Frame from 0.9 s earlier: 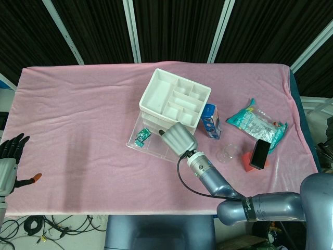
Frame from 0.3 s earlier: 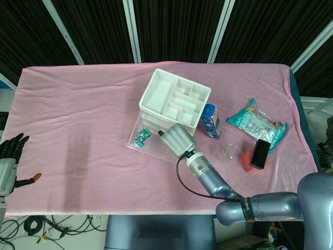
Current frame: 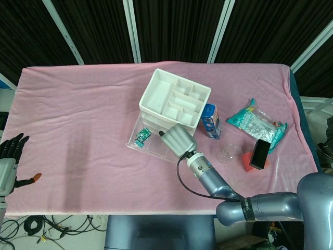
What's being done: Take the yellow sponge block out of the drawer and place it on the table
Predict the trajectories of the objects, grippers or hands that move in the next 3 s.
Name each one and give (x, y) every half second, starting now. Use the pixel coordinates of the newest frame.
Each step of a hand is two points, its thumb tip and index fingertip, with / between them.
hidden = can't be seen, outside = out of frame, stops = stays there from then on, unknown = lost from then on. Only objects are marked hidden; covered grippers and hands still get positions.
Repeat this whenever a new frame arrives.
yellow sponge block: hidden hidden hidden hidden (239, 135) (233, 165) (230, 178)
right robot hand: (169, 148)/(163, 137) (169, 148)/(163, 138) (170, 147)/(164, 136) (176, 142)/(170, 131) (243, 142)/(240, 130) (237, 170)/(233, 159) (233, 183)/(230, 172)

